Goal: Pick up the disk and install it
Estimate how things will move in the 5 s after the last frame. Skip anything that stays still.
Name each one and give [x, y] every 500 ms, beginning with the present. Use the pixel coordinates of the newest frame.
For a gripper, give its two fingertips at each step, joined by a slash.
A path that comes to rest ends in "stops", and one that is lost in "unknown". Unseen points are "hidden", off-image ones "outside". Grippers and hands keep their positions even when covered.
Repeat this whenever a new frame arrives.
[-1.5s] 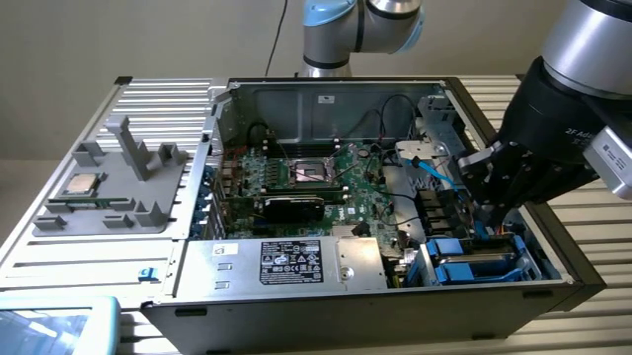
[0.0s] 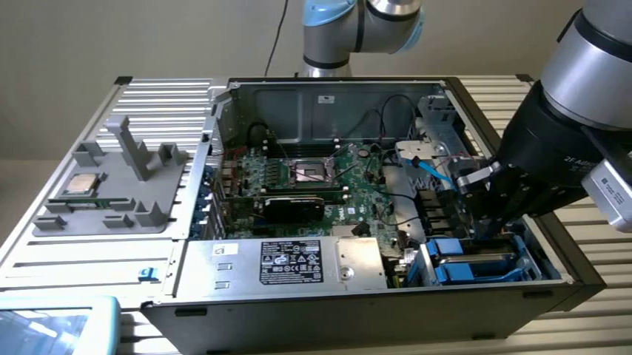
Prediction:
gripper: [485, 228]/[486, 228] [485, 232]/[486, 232] [486, 234]/[486, 234] [484, 236]/[485, 236] [483, 238]/[483, 238] [486, 232]/[487, 232] [493, 228]/[494, 228] [503, 227]/[503, 227] [506, 228]/[506, 228] [504, 231]/[504, 231] [503, 233]/[503, 232]

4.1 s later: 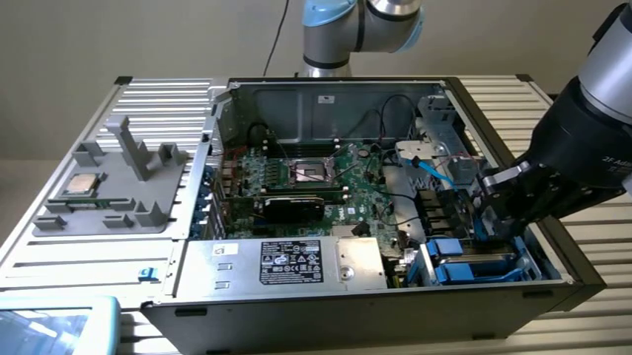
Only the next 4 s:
gripper: [506, 228]/[507, 228] [504, 231]/[504, 231] [502, 233]/[503, 233] [501, 235]/[501, 235] [500, 236]/[500, 236] [499, 236]/[500, 236] [506, 227]/[507, 227] [515, 214]/[516, 214] [516, 202]/[517, 202]

